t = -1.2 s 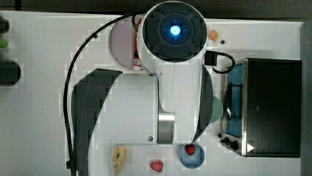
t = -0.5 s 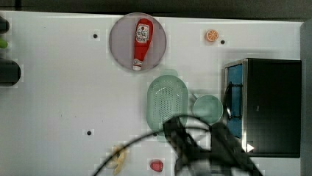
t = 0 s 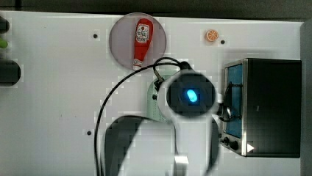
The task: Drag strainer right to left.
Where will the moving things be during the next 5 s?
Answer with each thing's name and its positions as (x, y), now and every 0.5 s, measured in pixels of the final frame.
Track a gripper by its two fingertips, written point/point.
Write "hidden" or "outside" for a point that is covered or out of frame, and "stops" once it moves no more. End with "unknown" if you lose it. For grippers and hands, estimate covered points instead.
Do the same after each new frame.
green oval strainer: (167, 105) (167, 105) (167, 105) (167, 108) (162, 102) (151, 101) (129, 106) (116, 106) (105, 105) (89, 104) (75, 104)
gripper: (179, 117)/(162, 93) (166, 115)/(157, 94) (160, 108)/(157, 88) (155, 119)/(153, 100) (149, 111)/(147, 91) (135, 112)/(134, 92) (117, 116)/(117, 96) (101, 118)/(100, 98) (92, 116)/(91, 97) (75, 112)/(75, 93) (61, 116)/(61, 96)

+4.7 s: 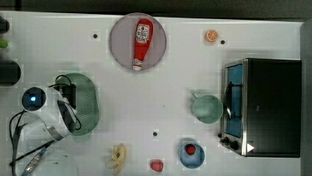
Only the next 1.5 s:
green oval strainer: (78, 104) (73, 104) (68, 104) (67, 104)
gripper: (68, 114)/(68, 94) (62, 116)/(62, 96) (55, 114)/(55, 94) (67, 121)/(65, 101)

